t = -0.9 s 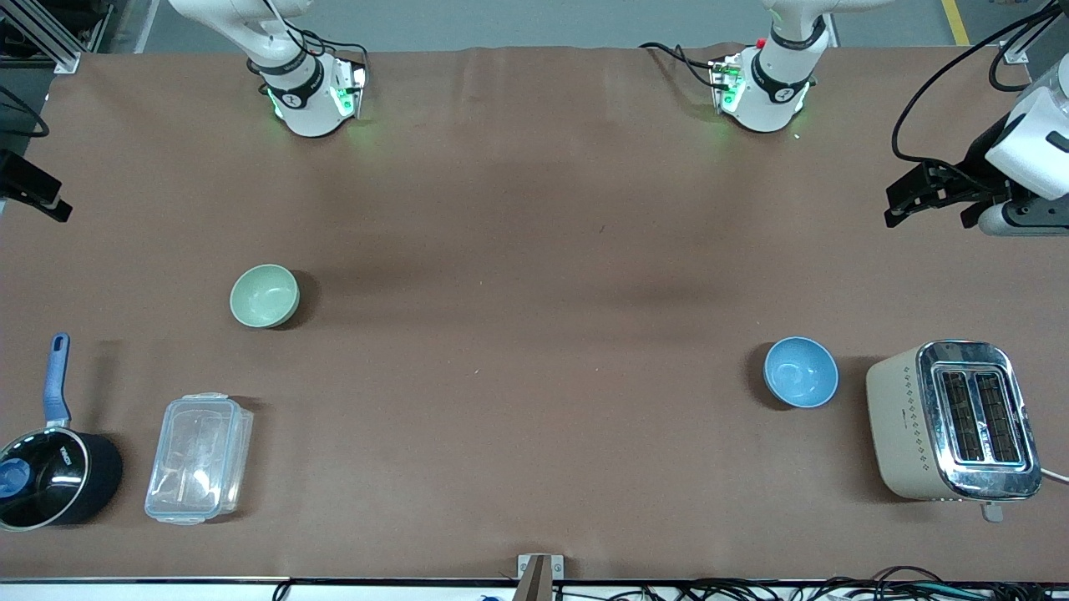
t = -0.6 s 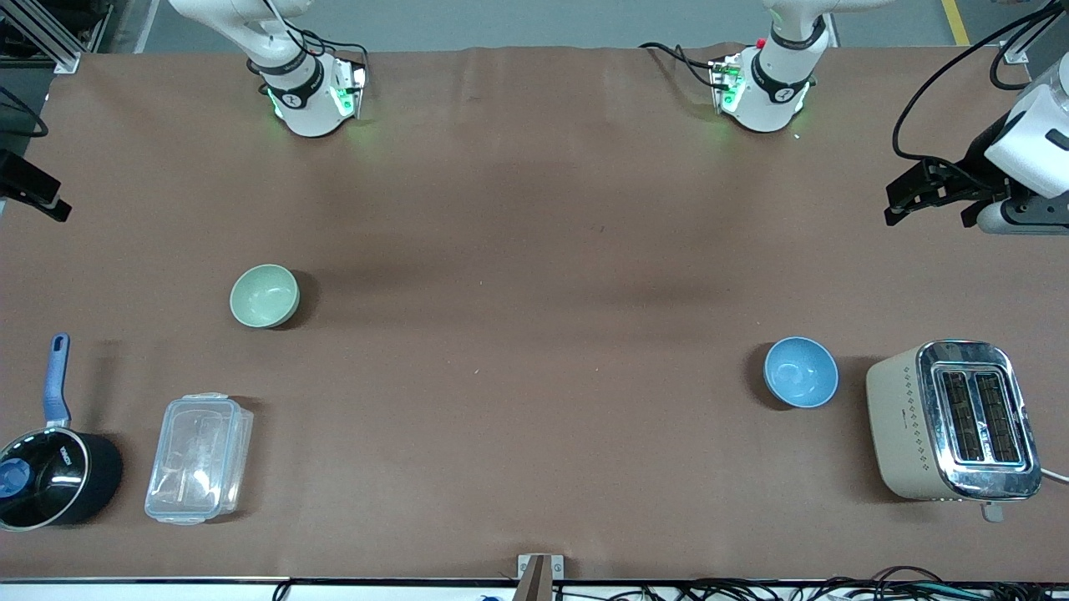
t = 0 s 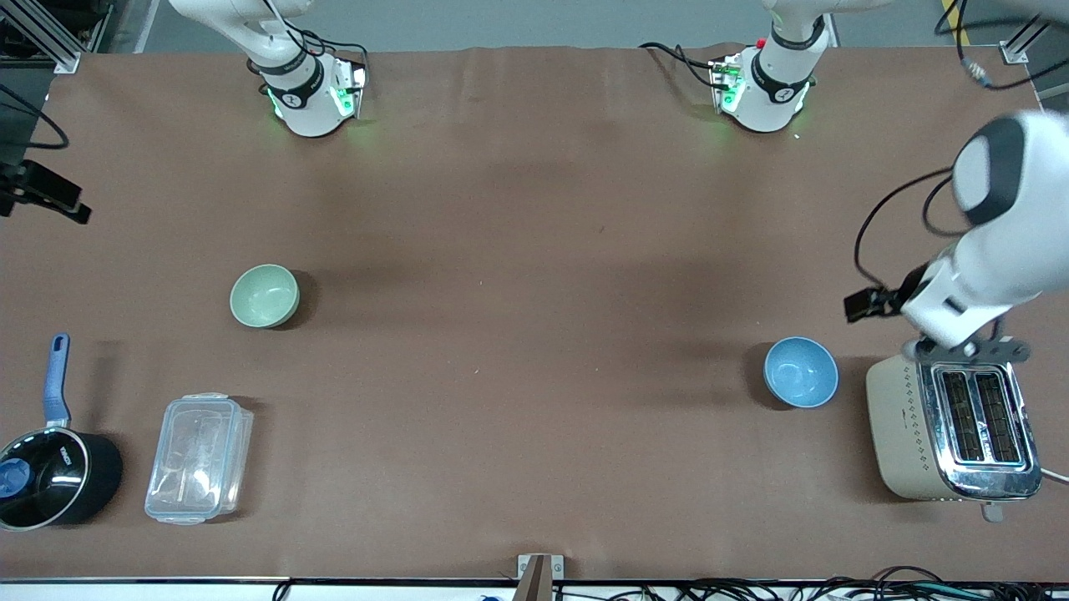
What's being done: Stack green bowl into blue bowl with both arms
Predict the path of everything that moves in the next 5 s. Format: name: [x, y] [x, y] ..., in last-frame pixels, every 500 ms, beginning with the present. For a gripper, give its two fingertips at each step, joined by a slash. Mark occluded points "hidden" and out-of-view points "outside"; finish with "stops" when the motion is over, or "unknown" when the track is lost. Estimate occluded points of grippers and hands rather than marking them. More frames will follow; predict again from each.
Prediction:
green bowl: [264, 296] [264, 296] [264, 296] [264, 296] [264, 296] [266, 298] [270, 303] [361, 311] [481, 317] [525, 306] [528, 304]
blue bowl: [800, 372] [800, 372] [800, 372] [787, 375] [677, 347] [594, 326] [548, 316] [524, 311] stops
robot's left gripper: [849, 319]/[909, 320] [816, 374]/[866, 373] [810, 375]/[846, 374] [820, 375]/[823, 375] [720, 356]/[723, 356] [577, 309]/[580, 309] [551, 314]/[557, 314] [614, 362]/[660, 358] [842, 344]/[908, 333] [908, 266]/[980, 262] [908, 218]/[979, 216]
robot's right gripper: [16, 211]/[87, 218] [119, 252]/[174, 257] [191, 286]/[237, 290] [225, 301]/[267, 304] [227, 301]/[257, 302] [234, 301]/[238, 302] [214, 296]/[217, 296] [330, 303]/[333, 304] [454, 303]/[457, 305] [498, 291]/[501, 292] [501, 290]/[503, 292]

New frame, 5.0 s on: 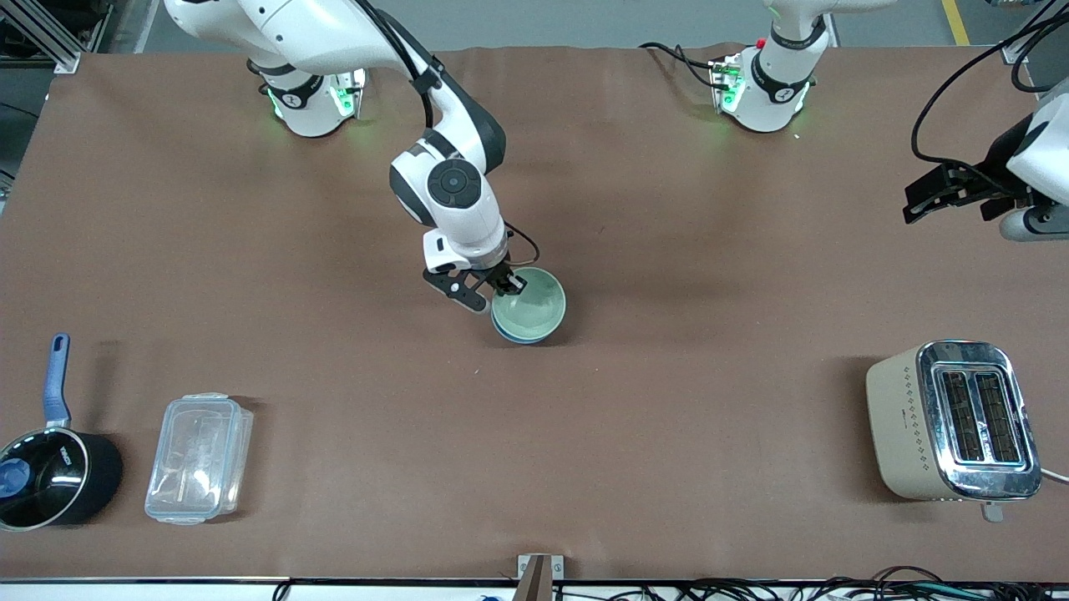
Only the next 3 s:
robot's left gripper: [908, 217]/[979, 215] [890, 201]/[961, 202] stops
robot's right gripper: [501, 291]/[503, 292] [500, 295]/[502, 297] [494, 293]/[506, 300] [390, 289]/[433, 315] [193, 272]/[253, 292] [48, 220]/[116, 231] outside/[68, 199]

